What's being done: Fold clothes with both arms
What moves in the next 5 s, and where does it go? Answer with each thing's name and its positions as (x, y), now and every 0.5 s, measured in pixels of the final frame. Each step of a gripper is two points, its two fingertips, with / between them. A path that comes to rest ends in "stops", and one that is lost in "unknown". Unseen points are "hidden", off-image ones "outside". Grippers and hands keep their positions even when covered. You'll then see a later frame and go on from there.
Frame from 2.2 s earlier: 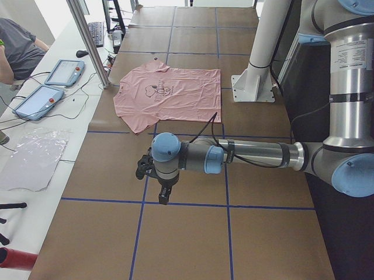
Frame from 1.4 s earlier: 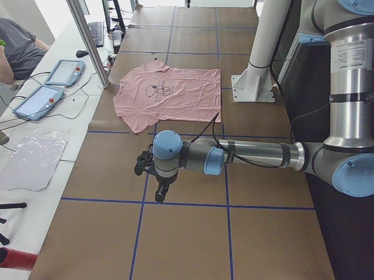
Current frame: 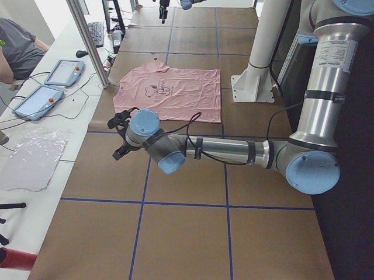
robot's left gripper: (121, 155)/(137, 142) (127, 150)/(143, 139) (127, 150)/(144, 139) (128, 150)/(144, 139) (129, 151)/(145, 141) (129, 151)/(145, 141) (129, 151)/(145, 141) (129, 152)/(145, 141) (129, 152)/(145, 141) (131, 153)/(146, 142) (131, 149)/(141, 136)
robot's right gripper: (163, 26)/(161, 22) (157, 47)/(157, 42) (154, 57)/(154, 53) (155, 61)/(156, 58) (156, 62)/(157, 58) (156, 61)/(156, 60) (153, 60)/(153, 60) (149, 64)/(149, 64) (149, 71)/(150, 70) (147, 71)/(149, 65) (147, 51)/(147, 45)

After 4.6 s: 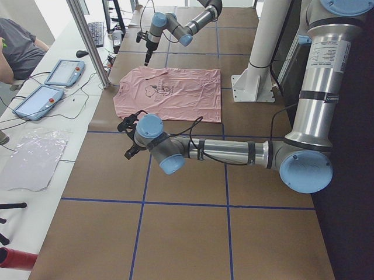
robot's left gripper: (131, 154)/(146, 142) (131, 143)/(139, 131) (135, 131)/(138, 121) (134, 132)/(136, 125) (134, 134)/(136, 128) (136, 134)/(137, 129) (137, 132)/(137, 131) (137, 122)/(137, 122) (141, 104)/(141, 104) (143, 100)/(143, 100) (146, 99)/(148, 92)
robot's right gripper: (146, 67)/(149, 60) (148, 45)/(147, 39) (152, 37)/(151, 33) stops

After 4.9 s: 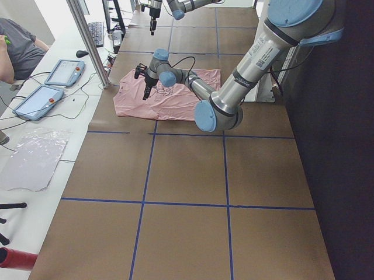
robot's left gripper: (145, 100)/(146, 94) (158, 95)/(161, 84) (178, 94)/(181, 82) (199, 107)/(200, 97) (209, 121)/(210, 112) (214, 123)/(215, 116) (217, 123)/(218, 117) (219, 123)/(219, 118) (218, 120)/(218, 120) stops
robot's right gripper: (152, 37)/(151, 33) (165, 45)/(165, 42) (193, 53)/(194, 49) (210, 61)/(212, 57) (213, 62)/(214, 58) (213, 62)/(214, 58) (213, 62)/(214, 58) (213, 62)/(214, 58) (214, 63)/(215, 59) (214, 68)/(216, 64) (215, 71)/(216, 68)

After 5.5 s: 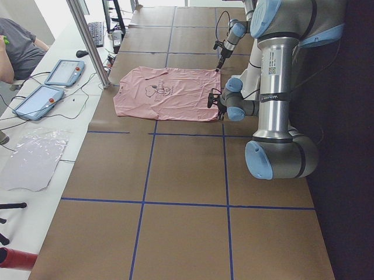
pink T-shirt: (168, 94) (168, 94) (169, 94) (171, 90) (171, 88) (168, 91) (164, 93) (163, 93) stops
robot's left gripper: (218, 118)/(218, 118) (218, 118)/(218, 118) (218, 116)/(218, 116) (223, 97)/(223, 97) (219, 68)/(219, 68) (195, 76)/(195, 75) (169, 84)/(169, 84) (151, 94)/(151, 94) (134, 109)/(135, 107) (128, 113)/(134, 104) (138, 112)/(144, 102)
robot's right gripper: (217, 72)/(218, 69) (218, 72)/(218, 71) (218, 71)/(218, 70) (219, 54)/(219, 54) (219, 40)/(219, 40) (199, 42)/(199, 42) (172, 47)/(172, 47) (158, 54)/(158, 54) (145, 63)/(146, 61) (142, 63)/(145, 56) (146, 60)/(148, 53)

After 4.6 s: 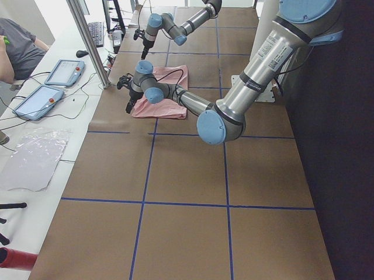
pink T-shirt: (161, 93) (161, 93) (161, 93) (161, 93) (160, 95) (159, 99) (158, 103) (154, 106) (148, 110) (146, 111) (146, 111)
robot's left gripper: (129, 113)/(135, 103) (143, 113)/(150, 102) (168, 117)/(171, 107) (182, 117)/(184, 110) (183, 117)/(184, 113) (184, 118)/(184, 118) (163, 129)/(163, 129) (127, 134)/(127, 134) (112, 135)/(115, 132) (112, 133)/(121, 124) (113, 131)/(122, 121)
robot's right gripper: (143, 62)/(146, 55) (146, 60)/(149, 53) (147, 60)/(149, 52) (147, 59)/(149, 52) (147, 59)/(150, 52) (148, 60)/(150, 53) (148, 60)/(151, 53) (149, 61)/(152, 54) (150, 63)/(152, 56) (154, 74)/(158, 69) (162, 85)/(164, 81)

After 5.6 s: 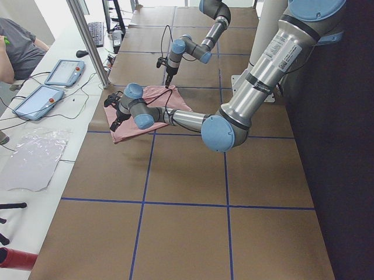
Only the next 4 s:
pink T-shirt: (146, 111) (147, 110) (148, 109) (158, 104) (169, 97) (177, 93) stops
robot's left gripper: (114, 131)/(123, 121) (114, 131)/(123, 121) (114, 130)/(124, 120) (119, 126)/(127, 116) (132, 115)/(139, 104) (165, 102)/(168, 89) (199, 104)/(199, 91) (209, 106)/(209, 99) (217, 107)/(216, 101)
robot's right gripper: (167, 89)/(169, 85) (168, 88)/(169, 87) (170, 86)/(170, 86) (180, 77)/(180, 76) (197, 71)/(197, 71) (204, 73)/(204, 73) stops

